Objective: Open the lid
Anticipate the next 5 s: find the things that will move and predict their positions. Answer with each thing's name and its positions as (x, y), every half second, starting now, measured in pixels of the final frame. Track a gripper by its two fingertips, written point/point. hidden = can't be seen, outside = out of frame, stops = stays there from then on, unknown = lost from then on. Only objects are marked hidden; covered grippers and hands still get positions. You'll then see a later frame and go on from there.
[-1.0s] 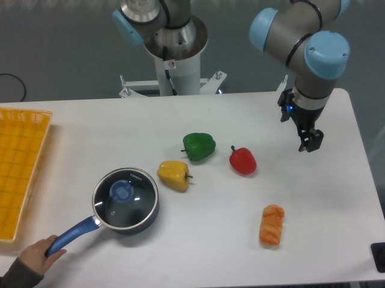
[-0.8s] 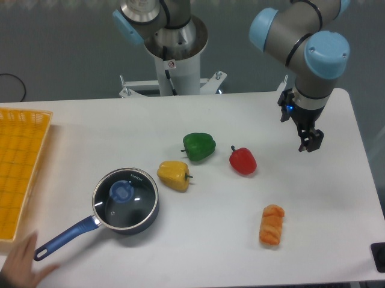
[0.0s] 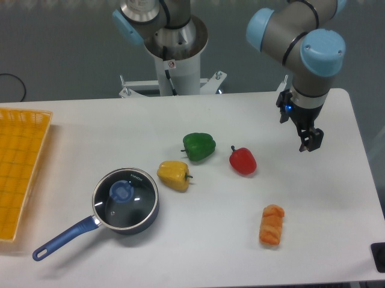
gripper: (302, 150)/(284, 123) (282, 153)/(258, 130) (245, 162)/(220, 140) (210, 168)/(184, 147) (179, 184)/(154, 163) (146, 183)/(122, 163) (136, 185)/(113, 165) (137, 191)/(114, 170) (136, 197)/(113, 177) (136, 201)/(112, 182) (135, 204)/(112, 184)

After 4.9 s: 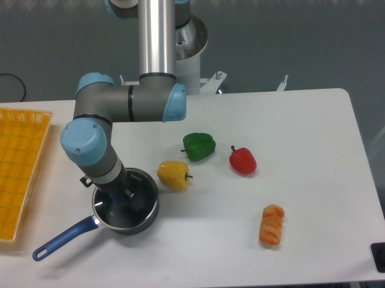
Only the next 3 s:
glass lid with blue knob: (125, 199) (125, 199) (125, 198) (125, 197) (130, 194) (152, 184) (174, 174)
gripper: (135, 204)/(111, 184) (133, 205)/(111, 184) (130, 203)/(114, 188) (129, 202)/(115, 189) (129, 197)/(115, 184) (144, 190)/(130, 176) (179, 177)/(165, 163)

